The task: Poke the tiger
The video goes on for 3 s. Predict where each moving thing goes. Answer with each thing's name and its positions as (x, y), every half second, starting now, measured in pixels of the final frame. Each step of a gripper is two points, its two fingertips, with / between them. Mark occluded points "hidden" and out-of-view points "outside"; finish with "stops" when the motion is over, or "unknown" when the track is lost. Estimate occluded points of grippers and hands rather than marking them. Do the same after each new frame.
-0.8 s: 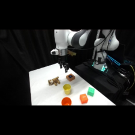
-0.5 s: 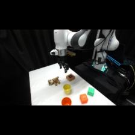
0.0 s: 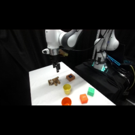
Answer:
black two-finger robot gripper: (54, 68)/(58, 72) (50, 70)/(51, 71) (51, 73)/(52, 74) (53, 76)/(53, 77) (54, 78)/(54, 78) (55, 79)/(55, 80) (55, 80)/(56, 81)

